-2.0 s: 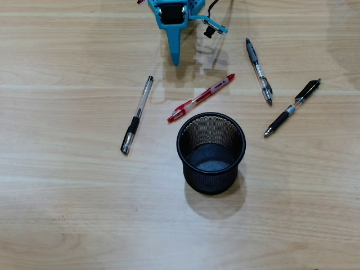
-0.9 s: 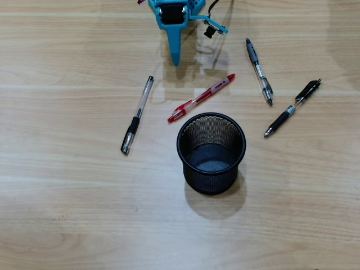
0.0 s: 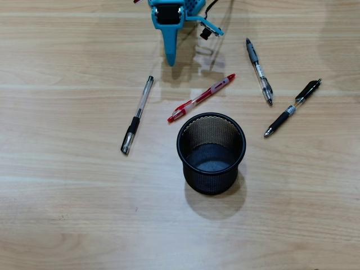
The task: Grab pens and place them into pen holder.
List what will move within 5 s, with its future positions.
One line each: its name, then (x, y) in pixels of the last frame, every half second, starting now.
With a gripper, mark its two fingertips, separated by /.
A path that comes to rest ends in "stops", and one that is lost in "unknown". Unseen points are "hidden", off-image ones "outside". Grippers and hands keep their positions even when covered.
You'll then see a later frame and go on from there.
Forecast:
clear pen with black cap: (137, 115) (141, 117) (142, 117) (143, 119) (143, 121) (143, 122) (143, 122) (143, 122) (145, 122) (145, 117) (135, 74)
red pen: (201, 98) (206, 101) (206, 101) (208, 103) (208, 105) stops
pen with gray grip: (259, 71) (265, 75) (265, 76) (267, 79) stops
black retractable pen: (293, 108) (298, 113) (298, 114) (300, 117) (301, 119) stops
gripper: (178, 74)/(178, 74) (174, 54)/(173, 54) (155, 64)/(154, 64) (144, 61)/(143, 61) (161, 71)/(154, 71) (166, 91)/(148, 92) (155, 118)/(138, 117) (156, 129)/(140, 129) (150, 129)/(142, 128) (150, 128)/(147, 128) (134, 100)/(130, 100)

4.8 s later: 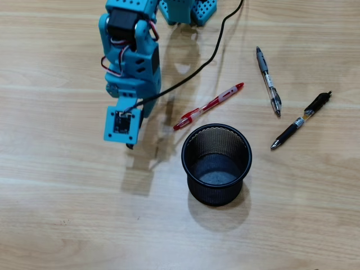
clear pen with black cap: (140, 109) (126, 20) hidden (202, 20) (203, 84) (220, 128) (211, 172) stops
gripper: (144, 117)/(141, 117) (123, 34)/(118, 33) outside outside (210, 90)/(205, 90) (224, 132)/(219, 132) (225, 133)/(213, 134) (225, 115)/(223, 115) (224, 74)/(223, 74) (267, 27)/(267, 27) (276, 42)/(275, 43)

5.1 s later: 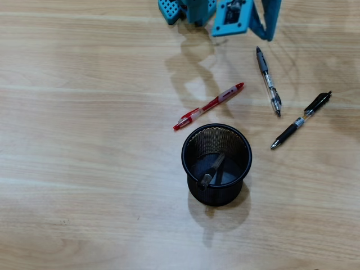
red pen: (208, 106) (208, 106) (208, 106) (211, 110) (215, 114) (218, 118) (222, 119) (214, 106) (195, 86) (191, 72) (204, 49)
gripper: (268, 40)/(267, 40) (244, 52)/(244, 52) (233, 67)/(229, 65) (237, 93)/(219, 85) (226, 104)/(210, 95) (227, 119)/(211, 110) (227, 119)/(222, 116) (223, 108)/(220, 106) (193, 58)/(191, 56) (191, 104)/(188, 103) (196, 87)/(190, 87)

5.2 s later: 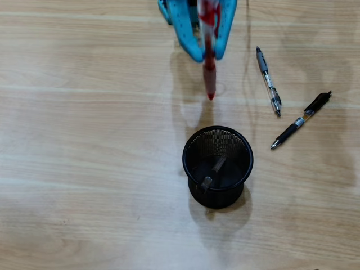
clear pen with black cap: (212, 174) (212, 174) (212, 174) (204, 165) (200, 161) stops
red pen: (209, 40) (213, 81) (218, 121) (212, 157) (210, 172) stops
gripper: (215, 64)/(208, 64) (223, 98)/(217, 98) (221, 134)/(216, 134) (225, 138)/(213, 139) (253, 86)/(252, 86) (267, 53)/(267, 53) (277, 32)/(277, 33) (288, 46)/(271, 54) (275, 72)/(259, 77) (275, 81)/(258, 87) (274, 80)/(272, 81)

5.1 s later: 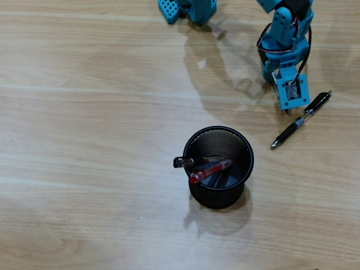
clear pen with black cap: (200, 161) (200, 161) (200, 161) (200, 161) (200, 163) (200, 166) (200, 169) stops
pen with gray grip: (276, 79) (277, 75) (263, 82) (250, 89) (243, 107) (240, 133) (237, 159) (236, 170) stops
gripper: (274, 80)/(272, 81) (277, 80)/(274, 82) (237, 49)/(232, 50) (247, 60)/(241, 61) (244, 136)/(239, 137) (240, 144)/(222, 148) (304, 108)/(299, 110) (303, 71)/(303, 71) (314, 90)/(315, 91) (308, 96)/(324, 109) (286, 86)/(299, 101)

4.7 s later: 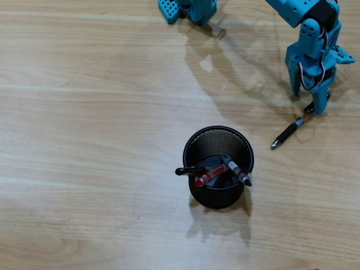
black retractable pen: (301, 120) (295, 118) (250, 108) (246, 105) (245, 104) (245, 104) (245, 104) (245, 104) (245, 104) (246, 104) (251, 107)
gripper: (300, 96)/(315, 110) (283, 82)/(296, 97) (286, 79)/(288, 82) (296, 61)/(298, 65) (277, 71)/(273, 73) (266, 75)/(256, 75) (261, 102)/(241, 101) (248, 97)/(230, 94) (265, 107)/(246, 105) (259, 100)/(241, 96) (258, 100)/(255, 99)

